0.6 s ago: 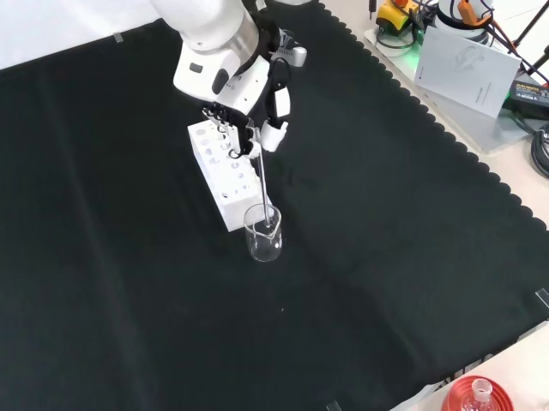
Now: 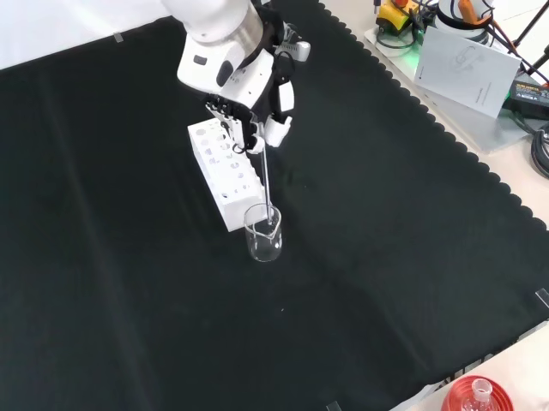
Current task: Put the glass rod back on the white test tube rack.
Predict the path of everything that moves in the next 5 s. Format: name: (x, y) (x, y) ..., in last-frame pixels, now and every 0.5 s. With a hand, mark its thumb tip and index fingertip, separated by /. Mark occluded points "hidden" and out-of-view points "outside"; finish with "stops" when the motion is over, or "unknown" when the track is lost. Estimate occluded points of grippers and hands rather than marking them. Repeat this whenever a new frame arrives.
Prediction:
glass rod: (265, 174) (261, 157) (257, 141) (250, 127) (238, 117) (234, 119) (235, 122) (237, 127) (238, 132) (238, 134) (237, 137)
white robot hand: (270, 141)/(257, 147) (267, 123)/(253, 128) (263, 104)/(249, 109) (255, 89)/(241, 94) (242, 80)/(226, 84) (238, 83)/(223, 86) (239, 86)/(224, 91) (240, 91)/(225, 96) (241, 96)/(226, 100) (240, 98)/(225, 103) (239, 101)/(224, 105)

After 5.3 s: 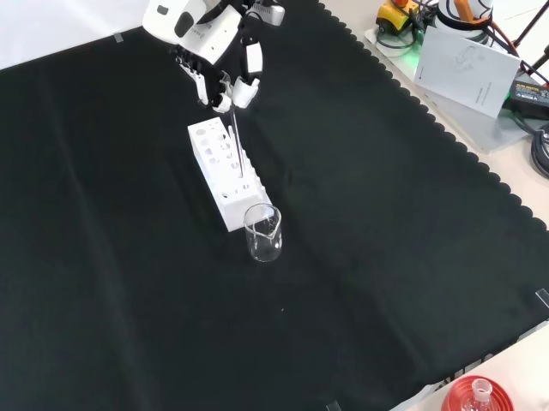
glass rod: (237, 139) (237, 148) (237, 157) (236, 160) (234, 162) (232, 162) (232, 162) (234, 167) stops
white robot hand: (238, 103)/(224, 107) (238, 114)/(224, 118) (237, 124)/(224, 128) (235, 129)/(222, 133) (231, 133)/(219, 137) (226, 133)/(214, 137) (225, 133)/(213, 137) (229, 138)/(217, 143) (230, 140)/(218, 144) (231, 136)/(219, 140) (236, 139)/(224, 142)

